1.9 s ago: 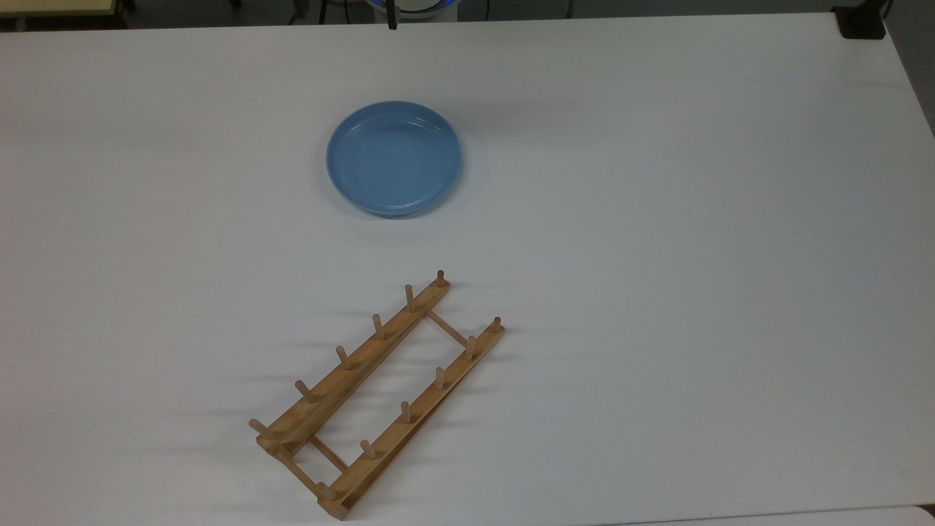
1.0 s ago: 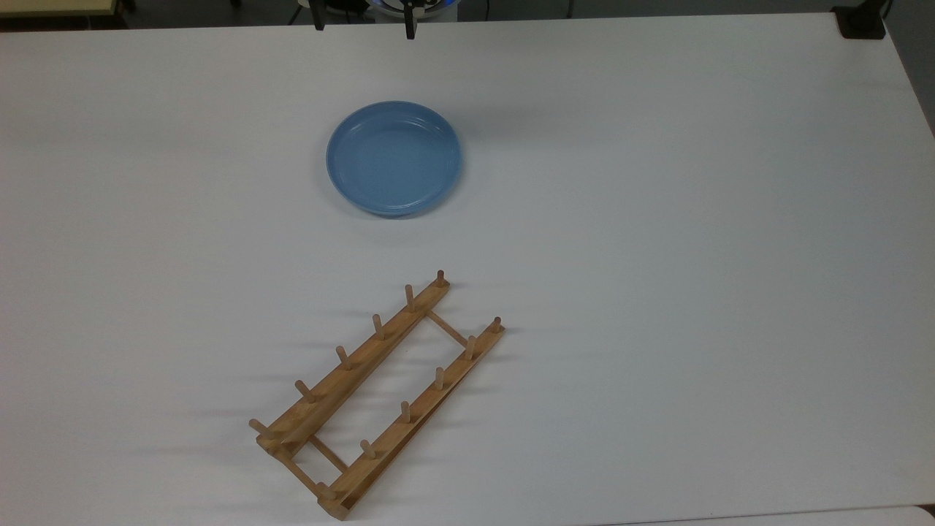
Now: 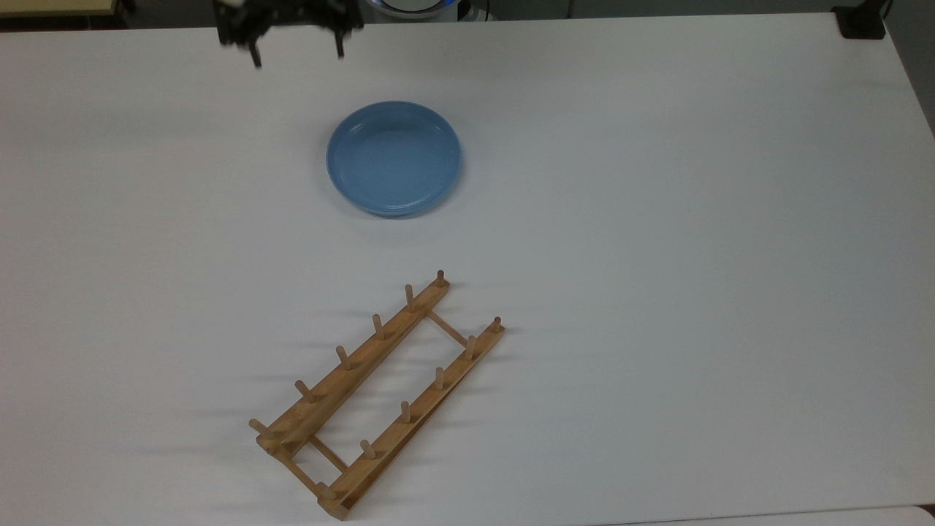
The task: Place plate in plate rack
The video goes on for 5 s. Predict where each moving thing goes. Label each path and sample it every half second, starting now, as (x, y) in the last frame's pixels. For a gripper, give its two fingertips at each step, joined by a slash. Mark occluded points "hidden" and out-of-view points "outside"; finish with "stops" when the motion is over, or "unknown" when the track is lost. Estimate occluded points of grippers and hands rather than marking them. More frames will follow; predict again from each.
blue plate: (393, 159) (393, 159) (393, 159) (408, 177) (399, 188) (331, 178) (248, 245) (252, 281) (291, 318) (331, 358) (337, 374)
gripper: (268, 72)/(341, 62) (300, 146)/(362, 140) (322, 171)/(365, 171) (352, 177)/(359, 177) (344, 186)/(347, 186) (259, 165)/(263, 165) (138, 211)/(143, 212) (123, 235)/(129, 237) (169, 271)/(175, 272) (227, 321)/(232, 322) (237, 340)/(242, 341)

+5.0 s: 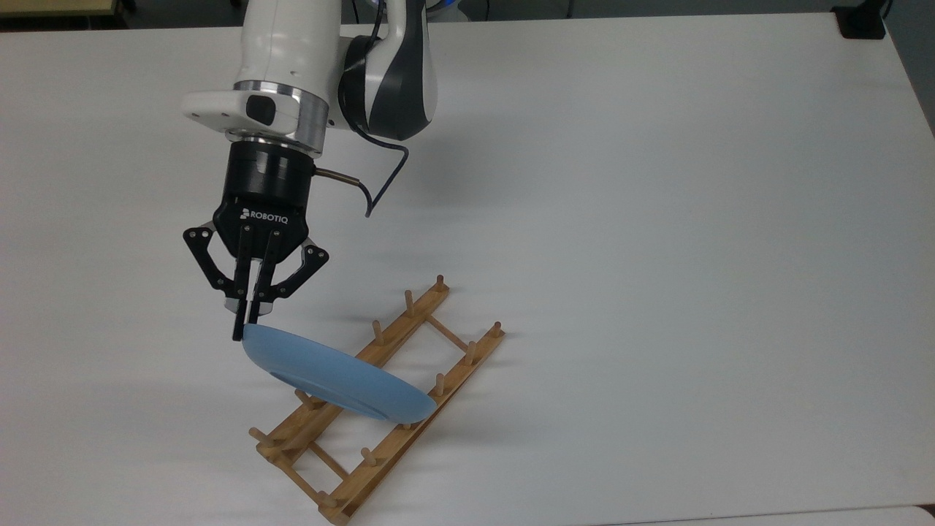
blue plate: (339, 374) (318, 368) (308, 368) (326, 374) (332, 378) (322, 378) (319, 379) (327, 384) (328, 394) (323, 402) (324, 402)
gripper: (238, 340)/(243, 341) (213, 329)/(218, 329) (199, 324)/(205, 324) (223, 330)/(229, 331) (234, 340)/(239, 341) (219, 338)/(225, 338) (220, 332)/(225, 333) (230, 341)/(235, 342) (237, 350)/(244, 351) (208, 339)/(265, 351) (147, 271)/(251, 295)

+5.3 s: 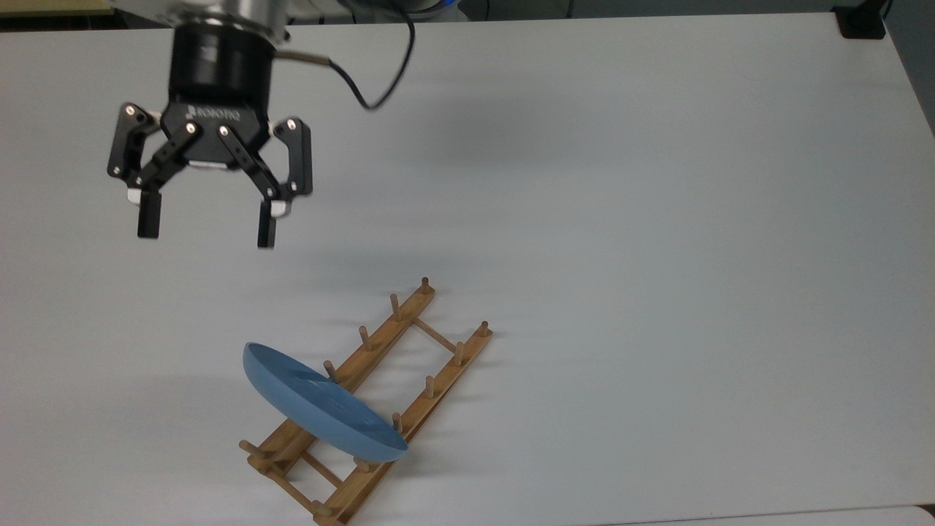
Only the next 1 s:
gripper: (146, 235)/(251, 243) (197, 80)/(286, 60) outside

